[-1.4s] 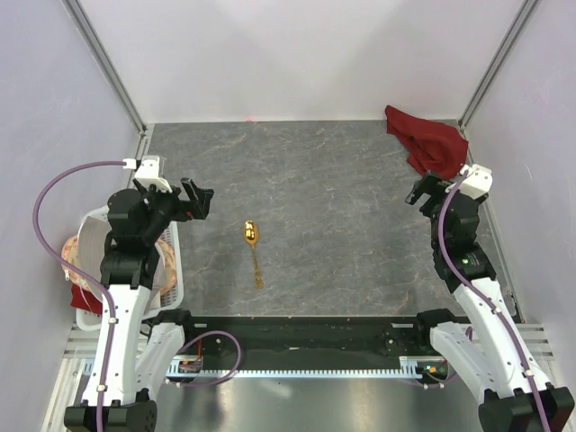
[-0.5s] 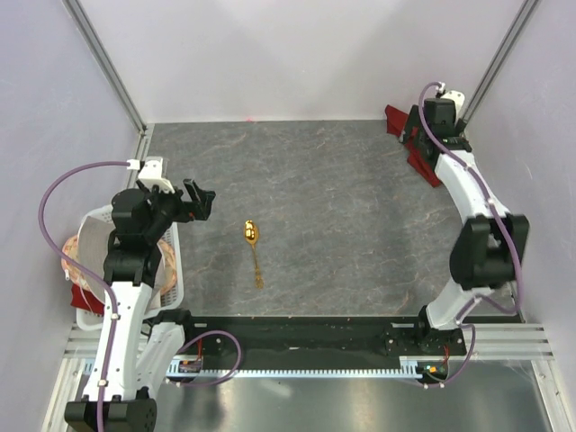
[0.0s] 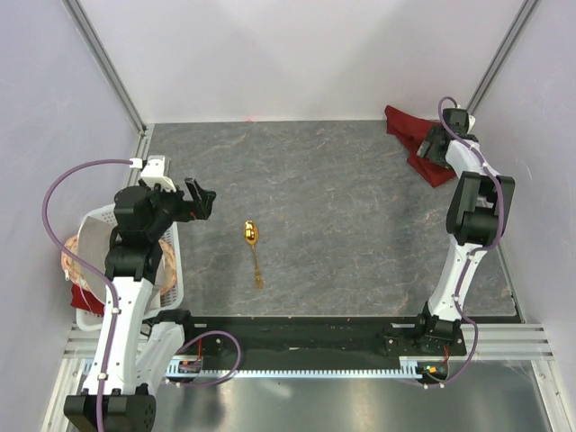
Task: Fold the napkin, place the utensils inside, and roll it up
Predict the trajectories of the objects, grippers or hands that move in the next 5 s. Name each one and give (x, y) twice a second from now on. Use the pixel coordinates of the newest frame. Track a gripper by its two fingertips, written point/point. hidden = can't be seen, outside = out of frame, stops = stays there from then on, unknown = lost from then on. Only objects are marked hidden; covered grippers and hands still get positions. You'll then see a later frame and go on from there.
red cloth napkin: (429, 144) (377, 163) (325, 181) (328, 197) (347, 203) (347, 203) (347, 203) (343, 199) (323, 186) (325, 176) (326, 189)
robot's left gripper: (184, 191)/(213, 192) (186, 191)/(214, 192) (189, 192)/(216, 193) (221, 201)/(243, 203) (257, 221)/(277, 221) (272, 215)/(291, 215) (287, 215)/(293, 215) (287, 205)/(287, 205) (246, 154)/(246, 154) (208, 140)/(208, 140) (240, 188)/(240, 188)
robot's right gripper: (426, 158)/(449, 168) (418, 171)/(418, 171) (323, 166)/(323, 166) (350, 183)/(368, 178) (340, 234)/(358, 228) (341, 239)/(358, 235) (356, 245)/(373, 243) (372, 245)/(372, 245) (405, 174)/(405, 174) (447, 135)/(447, 135) (425, 110)/(440, 112)

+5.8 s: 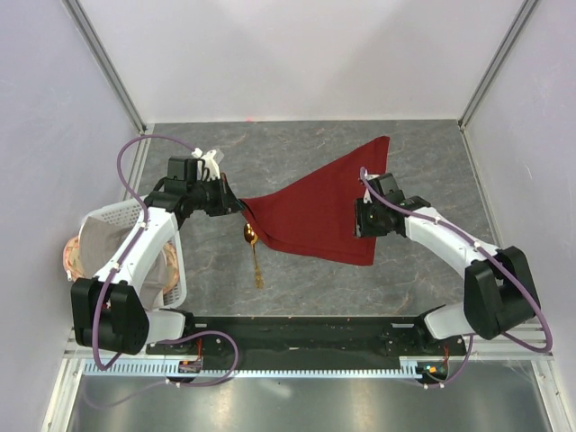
red cloth napkin: (327, 211) (327, 211) (327, 211) (327, 211) (327, 211) (327, 210) (327, 210) (328, 209) (337, 185) (349, 189) (355, 181)
robot's left gripper: (244, 208)/(244, 208) (244, 208)/(244, 208) (244, 208)/(244, 208) (244, 208)/(244, 208) (244, 208)/(244, 208) (244, 208)/(244, 208) (245, 208)/(245, 208) (245, 206)/(245, 206) (242, 150)/(242, 150) (221, 123)/(221, 123) (266, 123)/(266, 123)
robot's right gripper: (354, 234)/(363, 233) (358, 247)/(365, 246) (361, 250)/(367, 250) (361, 252)/(362, 251) (363, 232)/(363, 232) (366, 245)/(366, 245) (364, 250)/(366, 249) (364, 227)/(364, 227) (416, 134)/(416, 134) (519, 104)/(519, 104) (471, 96)/(471, 96)

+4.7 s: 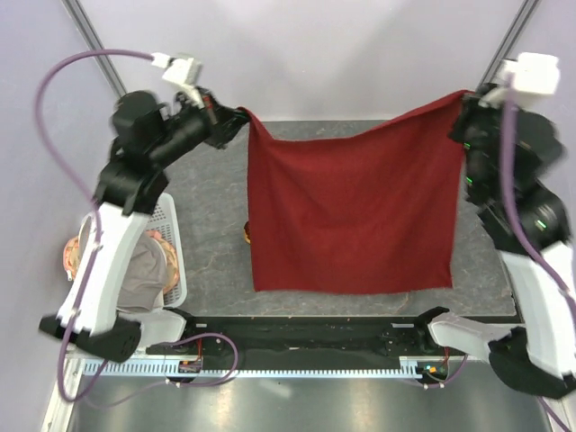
red cloth napkin: (354, 203) (355, 164) (374, 167) (362, 183) (359, 208) (360, 212) (360, 212) (360, 212) (360, 213) (355, 217) (346, 225)
robot's left gripper: (250, 114)/(250, 114) (262, 121)/(262, 121) (251, 124)/(251, 124) (279, 102)/(279, 102) (268, 131)/(288, 129) (243, 133)/(268, 132) (225, 187)/(251, 188) (221, 190)/(248, 191) stops
robot's right gripper: (471, 93)/(471, 93) (477, 108)/(477, 108) (525, 110)/(525, 110) (458, 93)/(458, 93) (405, 134)/(429, 139) (331, 175)/(353, 171) (282, 272)/(292, 260) (282, 285)/(289, 276) (285, 285)/(288, 279) (283, 286)/(283, 286) (280, 280)/(280, 280)

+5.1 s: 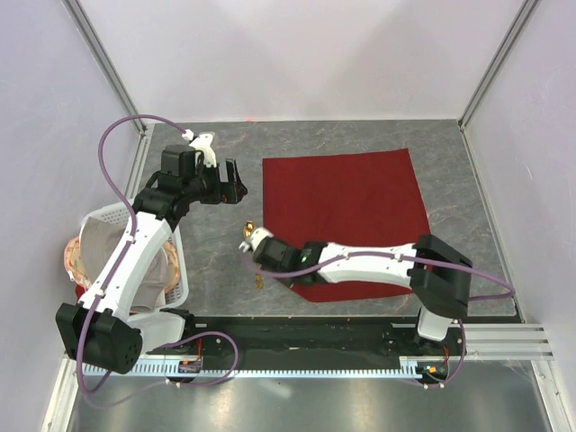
red cloth napkin: (345, 226) (353, 214) (359, 209) (363, 205) (367, 201) (368, 199) (369, 198) stops
robot's right gripper: (287, 269)/(287, 269) (341, 216)/(341, 216) (357, 192)/(357, 192) (371, 178)/(371, 178) (381, 167)/(381, 167) (392, 159)/(392, 159) (399, 157)/(399, 157) (405, 152)/(405, 152) (406, 156)/(406, 156) (409, 151)/(409, 151) (408, 151)/(408, 151)

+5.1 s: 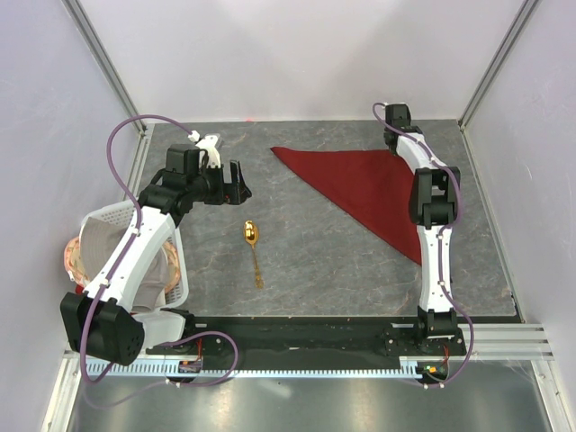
gold spoon: (254, 252) (254, 252) (254, 252) (254, 252) (254, 252) (254, 252) (259, 256) (288, 251) (323, 222) (349, 203) (358, 199)
robot's left gripper: (224, 192)/(250, 193) (224, 192)/(250, 193) (216, 186)/(244, 187) (193, 182)/(223, 179) (179, 180)/(209, 174) stops
robot's right gripper: (407, 151)/(409, 151) (400, 149)/(421, 145) (384, 151)/(408, 153) (269, 235)/(287, 228) (247, 253)/(260, 245) (251, 253)/(258, 249) (253, 252)/(253, 252) (288, 247)/(288, 247) (319, 217)/(319, 217) (350, 196)/(350, 196) (354, 198)/(354, 198)

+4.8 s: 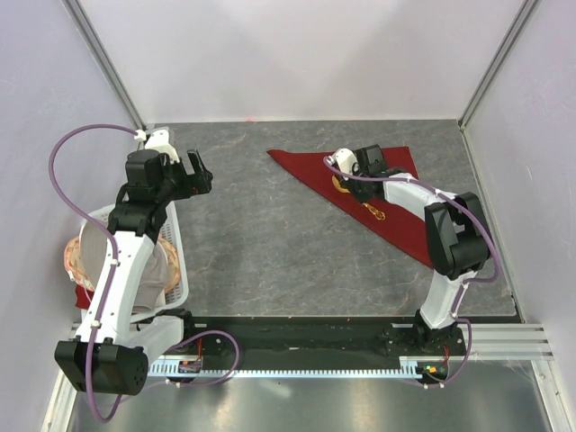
red cloth napkin: (372, 195) (372, 195) (372, 195) (372, 195) (372, 195) (372, 195) (372, 195) (371, 196) (361, 199) (352, 204) (349, 206)
robot's left gripper: (181, 179)/(210, 174) (181, 179)/(211, 174) (183, 179)/(212, 175) (183, 180)/(212, 175) (183, 181)/(213, 176) (183, 181)/(213, 176) (183, 181)/(213, 176) (185, 181)/(214, 177) (209, 206)/(231, 195) (220, 219)/(238, 207) (223, 222)/(237, 210)
robot's right gripper: (356, 196)/(356, 196) (353, 199)/(353, 199) (354, 201)/(354, 200) (348, 190)/(352, 185) (310, 188)/(314, 183) (310, 187)/(314, 183) (310, 187)/(313, 184) (310, 185)/(310, 185) (297, 203)/(297, 203) (281, 224)/(283, 222) (291, 236)/(297, 232)

